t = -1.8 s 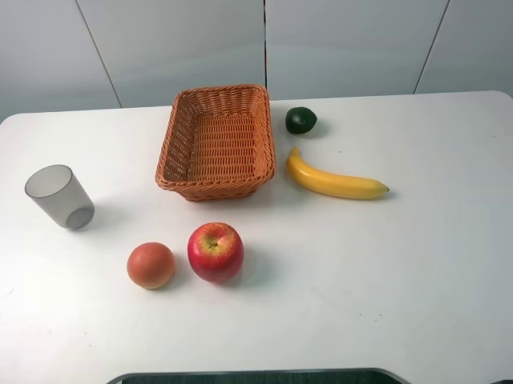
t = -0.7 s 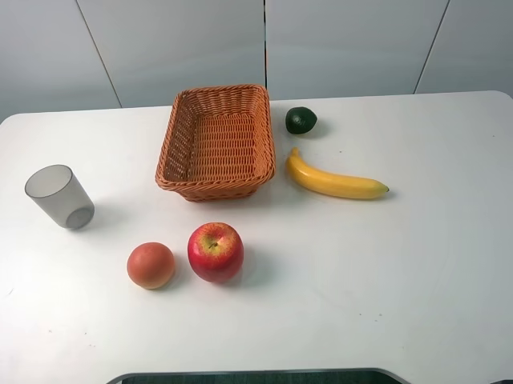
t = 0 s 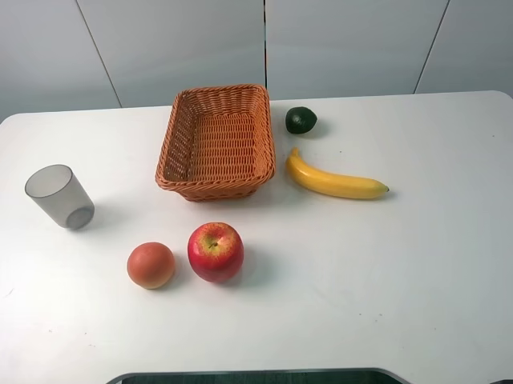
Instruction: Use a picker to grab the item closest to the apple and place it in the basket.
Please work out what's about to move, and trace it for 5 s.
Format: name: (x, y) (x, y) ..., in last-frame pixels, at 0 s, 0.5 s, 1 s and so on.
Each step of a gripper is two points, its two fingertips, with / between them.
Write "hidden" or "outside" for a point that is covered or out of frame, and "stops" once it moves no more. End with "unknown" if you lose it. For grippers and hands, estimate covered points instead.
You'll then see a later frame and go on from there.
black robot gripper: outside (494, 193)/(491, 172) (313, 262)/(337, 206) (220, 294)/(231, 217) (145, 286)/(164, 212) (123, 289)/(146, 217) (126, 294)/(148, 223) (132, 298)/(153, 228) (142, 304)/(161, 236) (144, 305)/(163, 237) (146, 293)/(159, 248)

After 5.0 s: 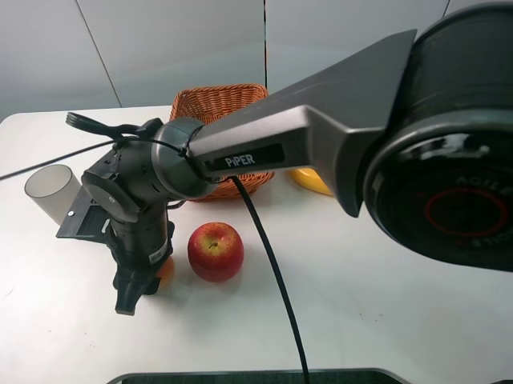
orange-red peach: (151, 267) (151, 267) (149, 265) (133, 243) (173, 168) (207, 115) (217, 126) (220, 140) (220, 154) stops
black robot gripper: (147, 290)/(158, 250) (147, 290)/(158, 250) (144, 289)/(156, 248) (117, 267)/(146, 224) (153, 184)/(193, 155) (185, 124)/(229, 108) (200, 134)/(236, 121) (201, 146)/(239, 133) (193, 140)/(250, 123) (287, 140)/(348, 131) (418, 147)/(489, 150)

